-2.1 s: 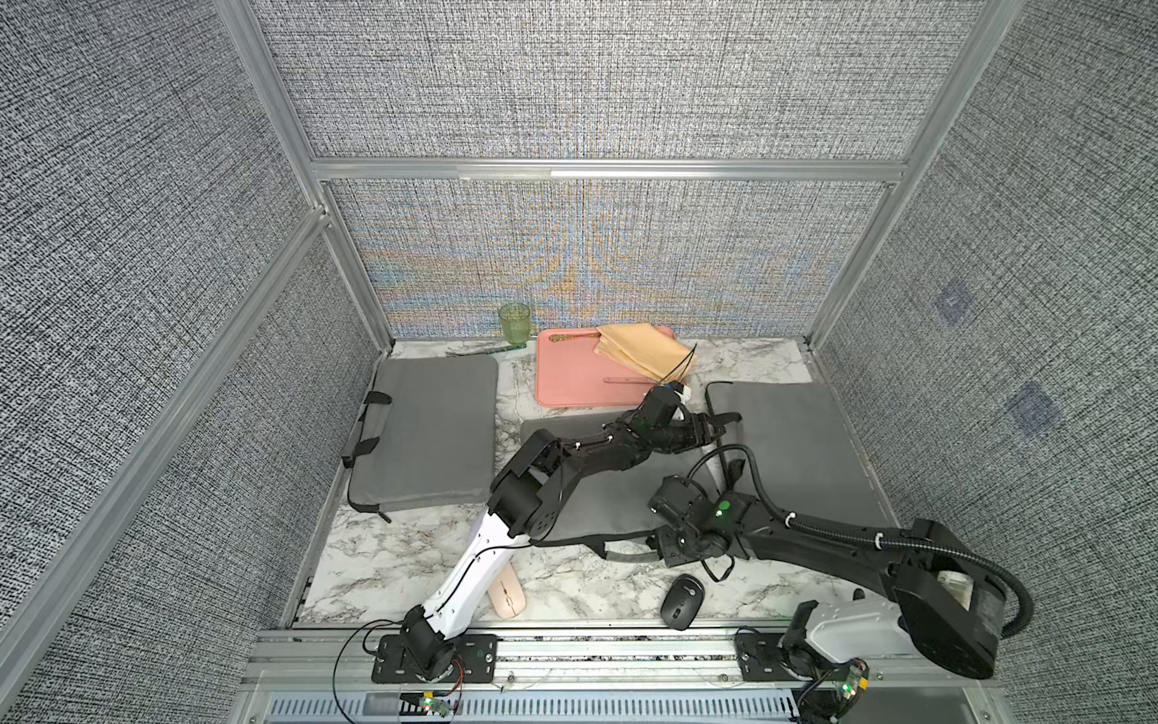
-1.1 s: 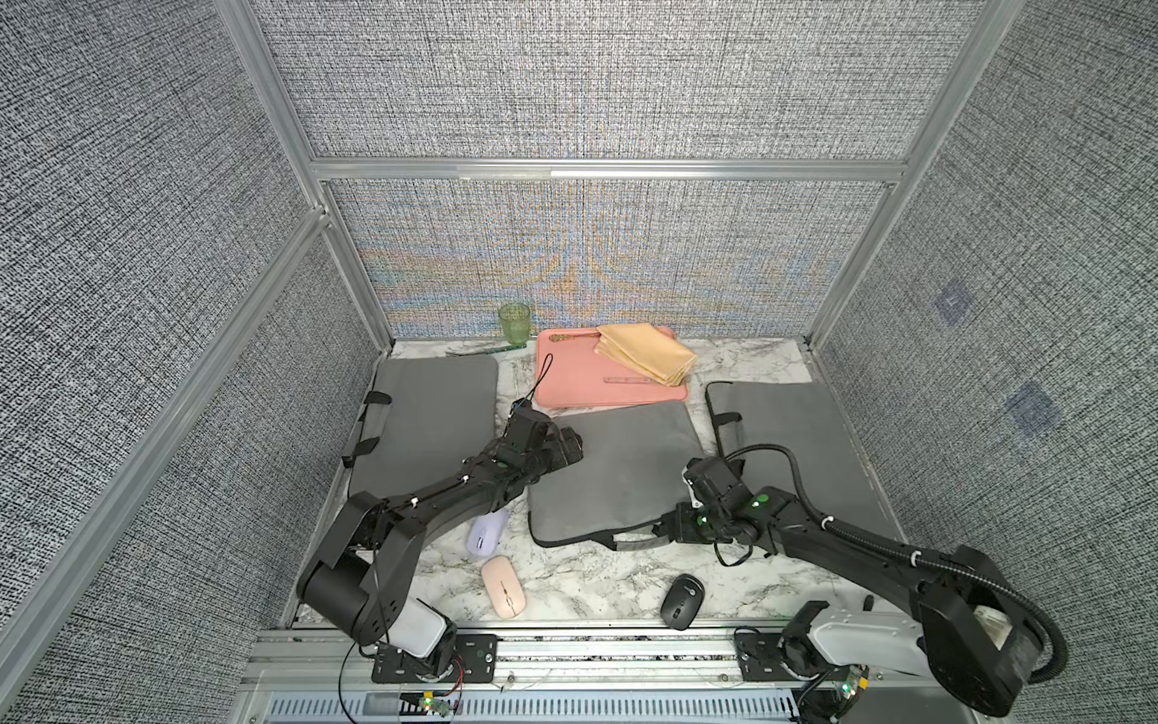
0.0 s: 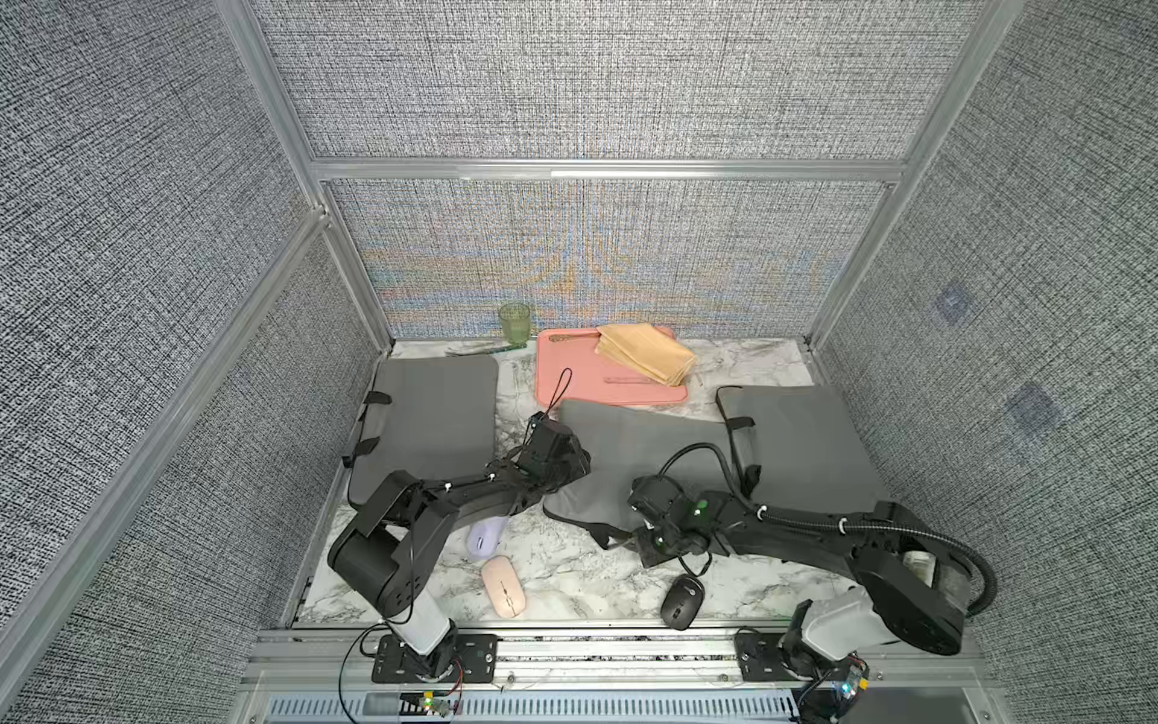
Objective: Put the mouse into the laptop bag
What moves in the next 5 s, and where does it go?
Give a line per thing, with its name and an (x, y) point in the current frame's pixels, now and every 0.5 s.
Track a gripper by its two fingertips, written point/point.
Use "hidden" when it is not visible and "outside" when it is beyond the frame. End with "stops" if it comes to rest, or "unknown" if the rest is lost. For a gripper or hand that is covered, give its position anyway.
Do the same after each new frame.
grey laptop bag: (639, 469) (624, 464) (622, 473) (616, 475) (606, 475) (597, 474) (588, 474) (579, 474) (601, 475) (595, 475) (603, 485)
pink tray: (612, 366) (612, 366) (612, 366) (612, 366) (612, 366) (614, 365) (618, 363) (622, 362) (643, 367) stops
folded yellow cloth: (646, 353) (646, 353) (646, 353) (646, 353) (646, 353) (649, 352) (654, 351) (659, 349) (681, 355) stops
robot's left gripper: (573, 467)/(591, 457) (553, 452)/(565, 444) (543, 452)/(556, 445) (540, 439)/(574, 422) (544, 488)/(578, 472) (543, 479)/(546, 478) (513, 482)/(516, 480) (543, 501)/(547, 500) (559, 486)/(562, 484) (533, 492)/(536, 490) (497, 486)/(535, 470)
robot's right gripper: (642, 549)/(643, 549) (632, 544)/(633, 544) (614, 551)/(615, 551) (621, 551)/(622, 551) (640, 547)/(641, 547) (643, 518)/(644, 518) (628, 487)/(629, 487) (636, 500)/(637, 500) (630, 546)/(631, 545) (636, 516)/(637, 515) (677, 524)/(678, 523)

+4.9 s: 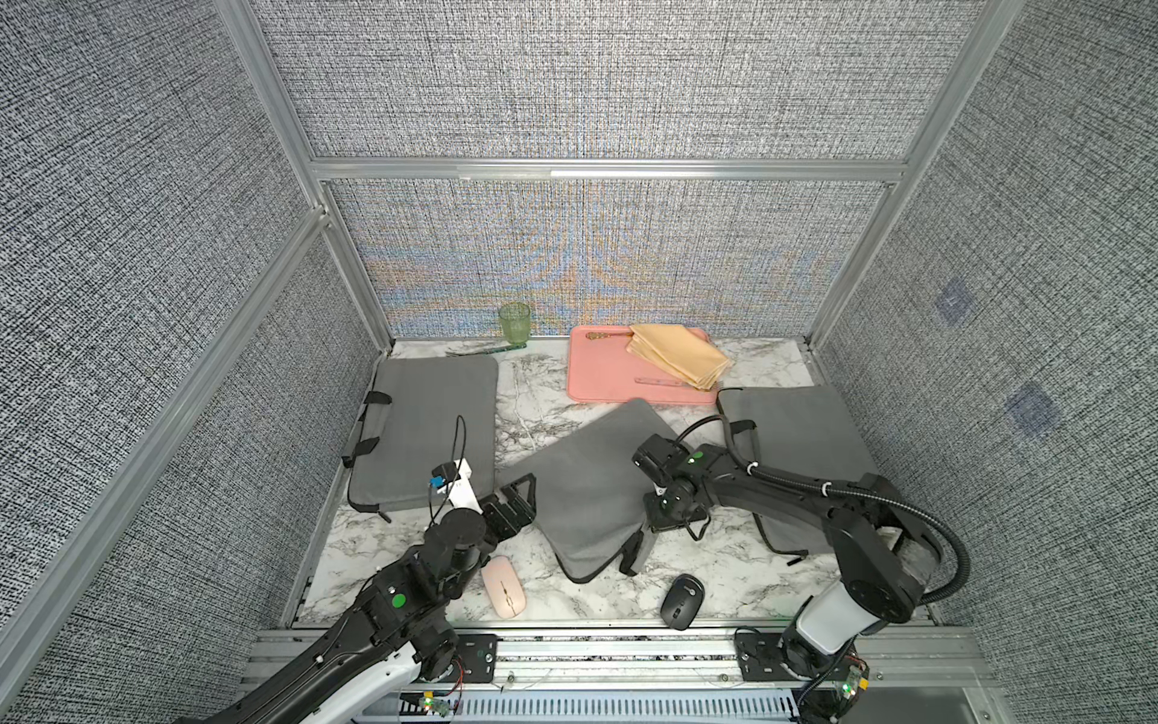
grey laptop bag: (599, 483) (621, 491) (615, 486) (615, 485) (623, 489) stops
robot's left gripper: (498, 495)/(533, 477) (596, 473)/(629, 469) (641, 490)/(669, 501) (652, 499)/(660, 502) (671, 497)/(678, 499) (671, 487)/(682, 489) (674, 495)/(689, 500) (685, 489)/(686, 490) stops
robot's right gripper: (664, 521)/(665, 521) (684, 522)/(685, 522) (661, 515)/(662, 515) (655, 509)/(655, 509) (681, 519)/(682, 519) (685, 522)/(686, 522) (679, 518)/(679, 518) (676, 519)/(676, 519) (686, 526)/(687, 526) (676, 537)/(677, 536) (692, 544)/(693, 544)

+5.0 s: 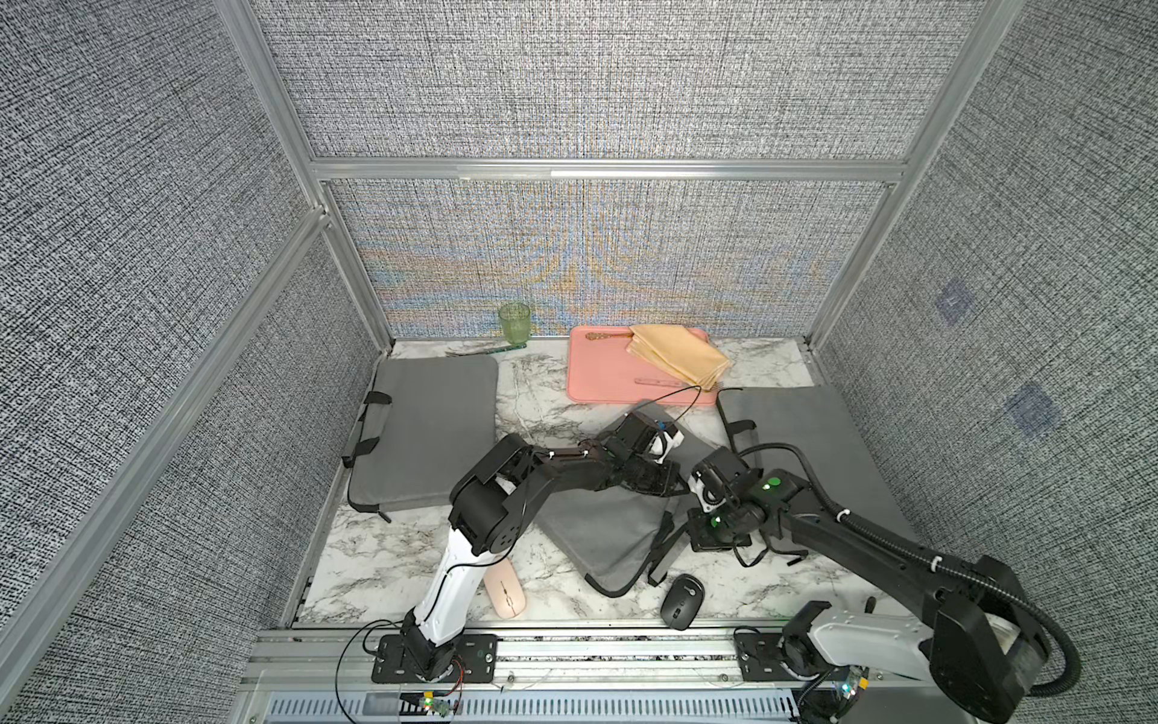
grey laptop bag: (624, 492) (626, 494) (619, 488) (612, 482) (606, 476) (606, 475) (606, 474) (605, 474) (605, 473) (605, 473) (616, 487)
robot's left gripper: (686, 489)/(687, 489) (681, 485)/(682, 485) (673, 476)/(678, 477) (616, 467)/(653, 476) (603, 522)/(636, 541) (625, 529)/(661, 555) (621, 526)/(655, 556) (630, 534)/(662, 559) (628, 550)/(629, 552) (621, 529)/(662, 562) (516, 542)/(564, 540)
robot's right gripper: (691, 544)/(692, 544) (705, 543)/(706, 543) (684, 548)/(684, 548) (662, 544)/(663, 544) (651, 529)/(652, 530) (654, 534)/(655, 535) (652, 527)/(653, 527) (651, 525)/(651, 526) (645, 522)/(645, 523) (653, 512)/(653, 513) (675, 523)/(676, 523)

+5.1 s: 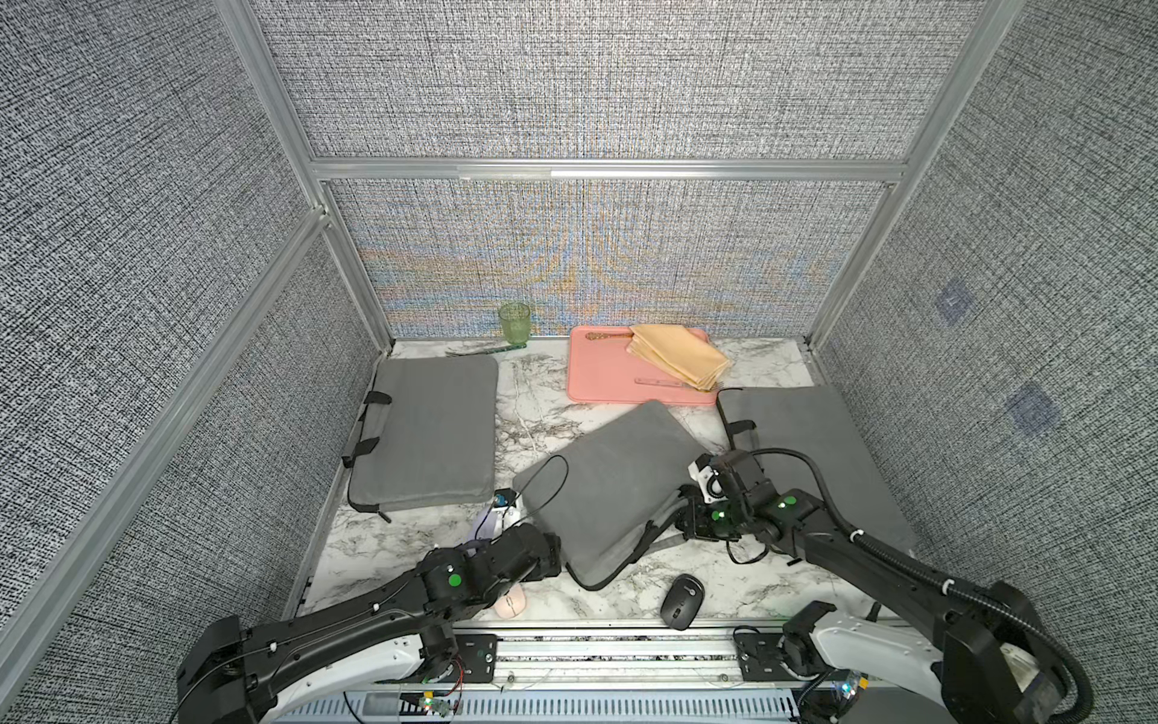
grey laptop bag: (617, 489) (617, 489) (646, 474) (631, 481) (579, 474) (615, 481) (613, 480) (621, 483) (627, 490) (625, 492) (572, 476)
robot's left gripper: (511, 547)/(558, 542) (559, 541)/(581, 534) (582, 499)/(589, 497) (559, 509)/(561, 507) (541, 520)/(547, 518) (544, 525)/(588, 509) (510, 553)/(550, 529) (567, 539)/(568, 538) (568, 530)/(571, 529) (563, 524)/(566, 522) (516, 516)/(519, 514)
robot's right gripper: (676, 523)/(677, 524) (662, 535)/(662, 535) (620, 564)/(620, 563) (576, 560)/(577, 560) (568, 538)/(569, 537) (628, 540)/(628, 540) (633, 546)/(634, 546) (638, 566)/(638, 566) (622, 603)/(622, 602) (608, 603)/(609, 603) (589, 573)/(590, 573)

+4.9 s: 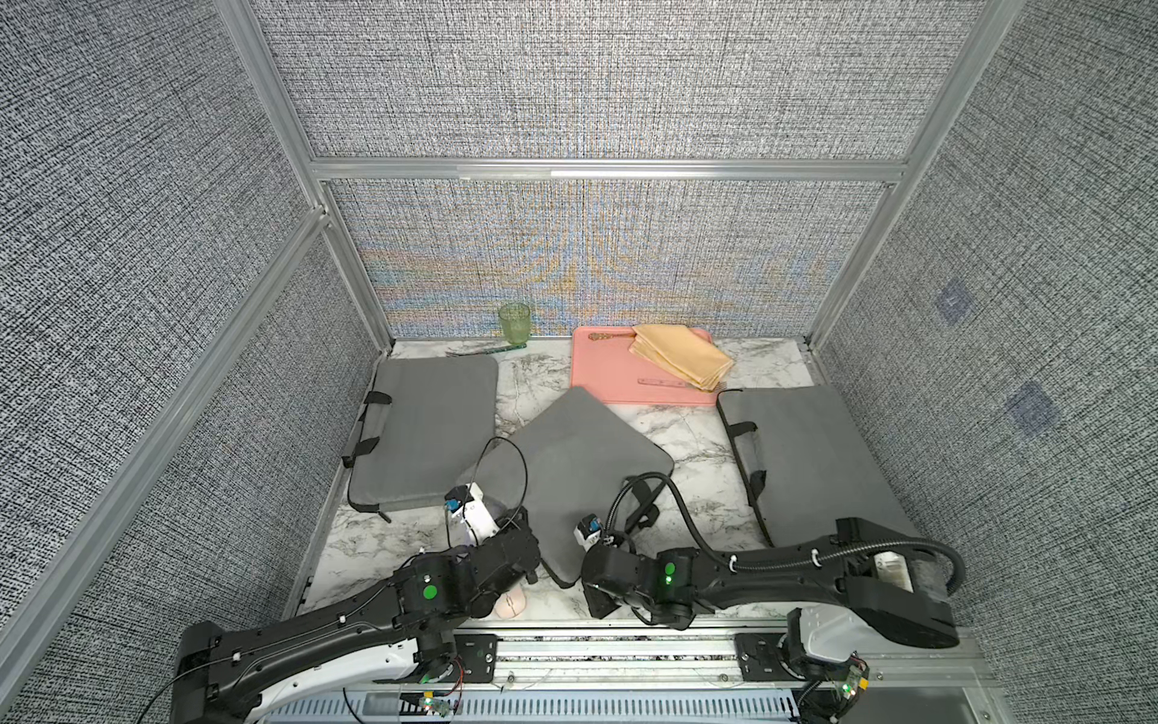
lavender mouse: hidden (489, 529) (489, 532) (486, 532) (475, 531) (463, 531) (456, 530) hidden hidden hidden hidden
robot's left gripper: (521, 513)/(524, 510) (544, 527)/(572, 510) (580, 535)/(607, 519) (581, 529)/(608, 512) (573, 532)/(602, 514) (540, 531)/(577, 502) (540, 534)/(579, 507) (541, 501)/(581, 475) (530, 493)/(577, 475) (542, 535)/(594, 532) (636, 476)/(681, 484)
robot's right gripper: (586, 582)/(587, 582) (629, 530)/(629, 530) (647, 548)/(648, 548) (647, 582)/(648, 582) (622, 581)/(623, 581) (588, 573)/(589, 573) (569, 570)/(570, 570) (607, 579)/(646, 568) (683, 568)/(726, 571) (688, 565)/(735, 574) (679, 574)/(725, 583)

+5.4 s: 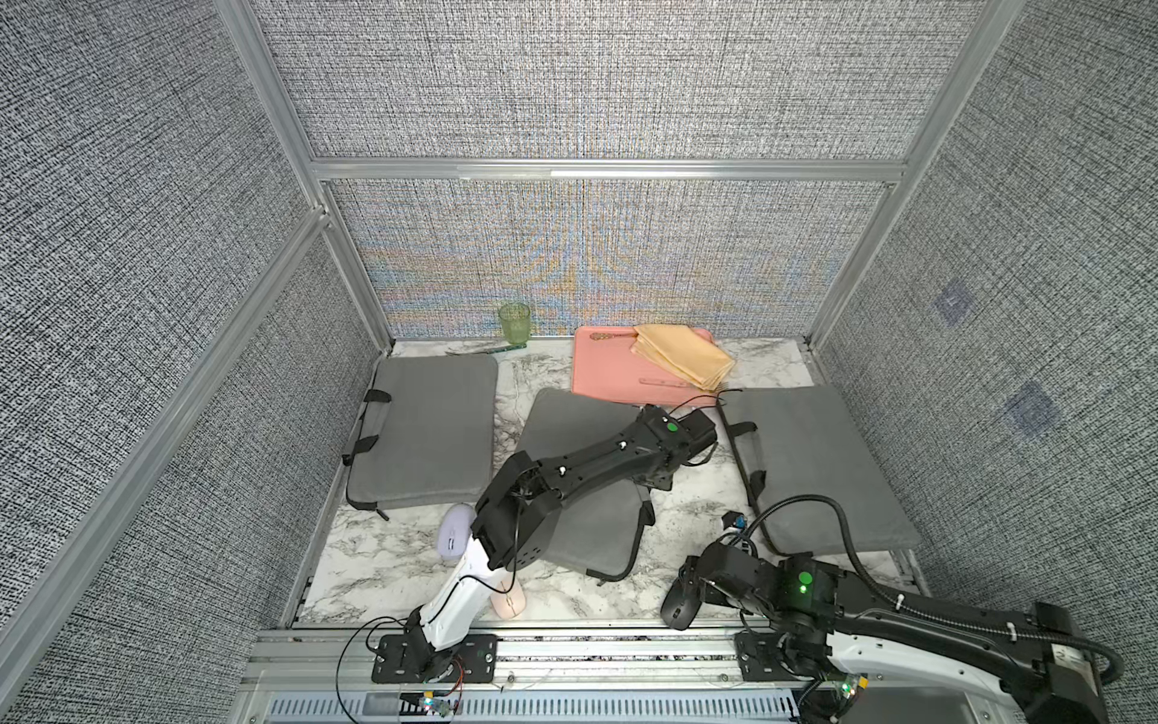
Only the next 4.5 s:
black mouse: (682, 601) (682, 601) (682, 601) (682, 601) (682, 601) (682, 601) (682, 601) (672, 603) (652, 610) (645, 611)
robot's left gripper: (614, 467)/(650, 475) (621, 474)/(649, 479) (635, 461)/(637, 461) (626, 447)/(629, 447) (605, 436)/(607, 435) stops
robot's right gripper: (681, 573)/(727, 582) (680, 558)/(726, 567) (727, 482)/(773, 501) (731, 480)/(732, 480) (701, 488)/(702, 488) (684, 496)/(724, 503) (664, 572)/(712, 581) (660, 589)/(708, 603) (616, 588)/(657, 587) (630, 601)/(654, 599)

